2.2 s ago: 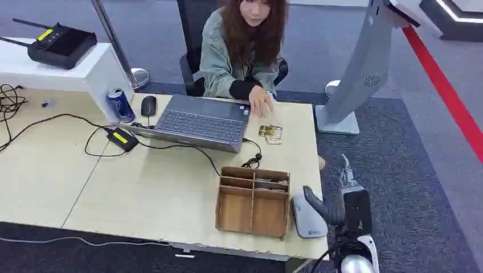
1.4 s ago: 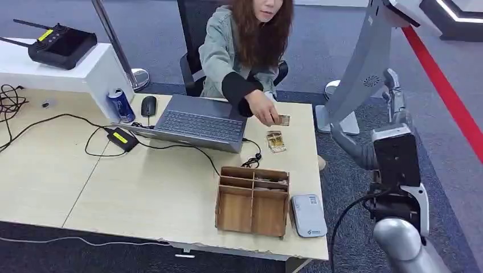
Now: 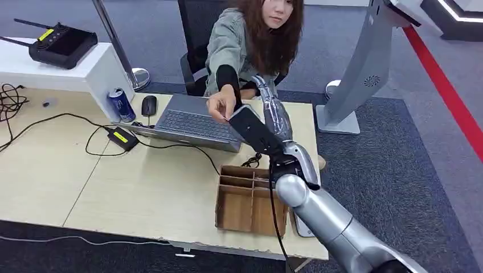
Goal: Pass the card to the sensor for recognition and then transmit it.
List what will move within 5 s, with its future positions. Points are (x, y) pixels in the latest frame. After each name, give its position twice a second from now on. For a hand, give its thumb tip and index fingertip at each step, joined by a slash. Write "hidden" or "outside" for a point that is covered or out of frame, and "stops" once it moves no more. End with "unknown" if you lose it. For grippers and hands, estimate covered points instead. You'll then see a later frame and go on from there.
yellow printed card: hidden hidden (249, 116) (252, 122) (300, 152) (314, 177) (312, 197) (314, 202) (309, 208) (315, 205) (340, 170)
robot hand: (230, 127)/(254, 78) (235, 123)/(247, 94) (239, 118)/(239, 110) (245, 128)/(240, 122) (298, 156)/(291, 150) (310, 180)/(303, 174) (308, 198)/(303, 193) (309, 203)/(304, 198) (303, 210)/(299, 206) (308, 206)/(305, 200) (333, 171)/(329, 163)
human hand on the left: (229, 117)/(225, 122) (232, 113)/(228, 118) (235, 109)/(232, 114) (253, 66)/(250, 68) (243, 21)/(248, 25) (247, 64)/(248, 68) (246, 92)/(247, 97) (243, 93)/(245, 97) stops
human hand on the right: (243, 91)/(241, 97) (243, 91)/(240, 97) (242, 91)/(240, 97) (242, 92)/(239, 97) (235, 91)/(229, 97) (236, 91)/(231, 97) (237, 91)/(233, 97) stops

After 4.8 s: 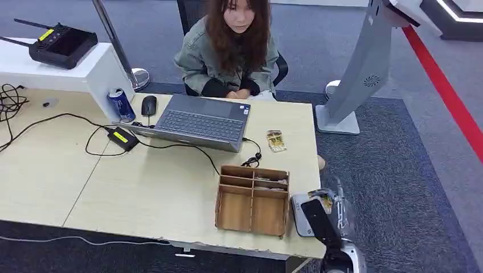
yellow printed card: (321, 202) (368, 123) (318, 67) (259, 79) (248, 90) hidden (275, 134) stops
robot hand: (314, 201)/(310, 194) (362, 126)/(356, 117) (315, 71)/(309, 64) (257, 83)/(254, 76) (243, 98)/(242, 83) (247, 127)/(256, 86) (270, 161)/(265, 132) (259, 176)/(253, 143) (255, 173)/(251, 152) (254, 173)/(253, 166) (257, 177)/(256, 171)
human hand on the left: (241, 93)/(242, 97) (241, 92)/(243, 97) (271, 70)/(280, 51) (250, 74)/(260, 68) (241, 92)/(248, 89) (263, 114)/(267, 118) (246, 93)/(249, 97) (239, 93)/(241, 97) stops
human hand on the right: (238, 91)/(235, 97) (239, 91)/(236, 97) (236, 91)/(232, 97) (236, 91)/(231, 96) outside outside (248, 91)/(245, 97) (243, 92)/(239, 97) stops

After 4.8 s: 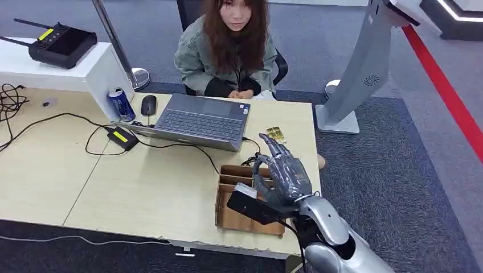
robot hand: (256, 174)/(255, 168) (258, 182)/(257, 176) (257, 186)/(254, 174) (256, 187)/(253, 169) (256, 188)/(253, 166) (256, 188)/(254, 168) (256, 188)/(255, 169) (259, 185)/(257, 171) stops

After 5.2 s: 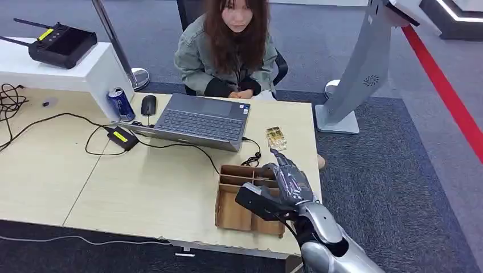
robot hand: (263, 187)/(261, 170) (261, 188)/(259, 173) (260, 187)/(258, 174) (260, 187)/(257, 174) (258, 187)/(255, 170) (257, 186)/(252, 166) (256, 186)/(250, 162) (256, 183)/(253, 163) (257, 183)/(253, 162) (261, 183)/(260, 161) (264, 183)/(264, 165)

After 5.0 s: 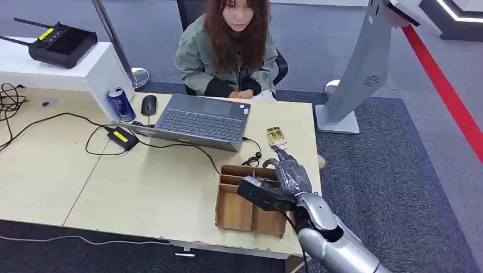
yellow printed card: (267, 182) (269, 181) (271, 180) (273, 179) (275, 177) (276, 174) (278, 169) stops
robot hand: (264, 183)/(264, 165) (266, 182)/(266, 166) (268, 182)/(268, 165) (270, 181)/(269, 164) (272, 178)/(272, 164) (272, 175)/(273, 163) (275, 173)/(274, 159) (274, 172)/(273, 160) (273, 172)/(273, 161) (273, 172)/(274, 155) (274, 171)/(276, 140)

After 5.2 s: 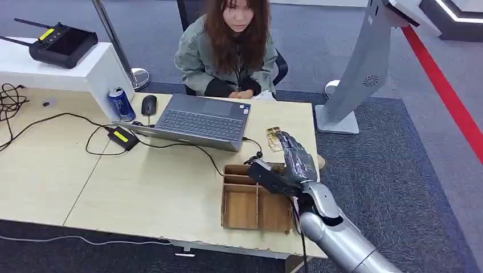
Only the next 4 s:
yellow printed card: (278, 167) (278, 165) (278, 161) (277, 158) (277, 152) hidden hidden (278, 112) (271, 123)
robot hand: (274, 170)/(277, 134) (275, 166)/(276, 143) (277, 161)/(273, 156) (280, 157)/(276, 153) (291, 128)/(288, 124) (295, 99)/(299, 83) (276, 110)/(293, 72) (267, 126)/(292, 75) (297, 163)/(307, 132)
human hand on the left: (240, 93)/(242, 97) (240, 93)/(242, 97) (239, 92)/(240, 97) (242, 87)/(241, 96) (261, 83)/(261, 102) (279, 90)/(280, 112) (276, 100)/(276, 114) (269, 105)/(269, 112) (247, 96)/(247, 102)

